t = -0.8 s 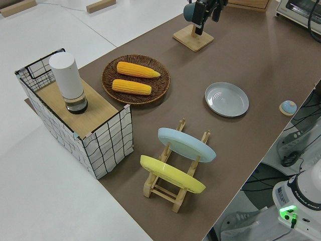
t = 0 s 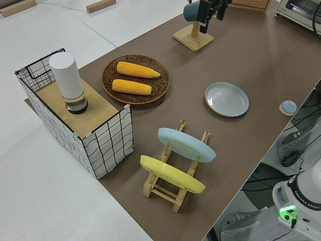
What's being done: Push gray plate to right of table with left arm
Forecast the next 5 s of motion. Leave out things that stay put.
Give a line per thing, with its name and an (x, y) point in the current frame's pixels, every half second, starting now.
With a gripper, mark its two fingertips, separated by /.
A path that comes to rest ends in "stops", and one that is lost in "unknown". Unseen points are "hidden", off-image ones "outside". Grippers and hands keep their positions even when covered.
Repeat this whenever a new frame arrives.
gray plate: (227, 99) (227, 99) (227, 99) (227, 99) (227, 99) (227, 99) (227, 99) (227, 99) (227, 99) (229, 96) (237, 85)
black robot gripper: (203, 33)/(220, 20) (208, 40)/(224, 27) (212, 48)/(228, 34) (216, 58)/(230, 44) (215, 79)/(229, 64) (212, 95)/(226, 80) (210, 109)/(223, 94) (212, 110)/(222, 100) (215, 112)/(220, 105) (218, 110)/(220, 107) (227, 98)/(229, 95)

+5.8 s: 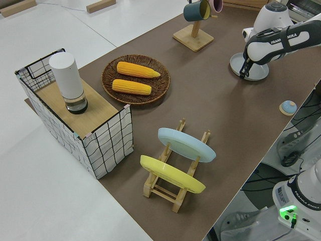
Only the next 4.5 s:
gray plate: (249, 66) (259, 54) (265, 47) (269, 44) stops
black robot gripper: (242, 78)/(244, 75) (253, 65)/(255, 62) (259, 59)/(262, 54) (262, 55)/(267, 48) (253, 51)/(260, 42) (241, 47)/(250, 36) (226, 46)/(238, 34) (212, 44)/(227, 32) (203, 42)/(220, 30) (195, 38)/(215, 27)

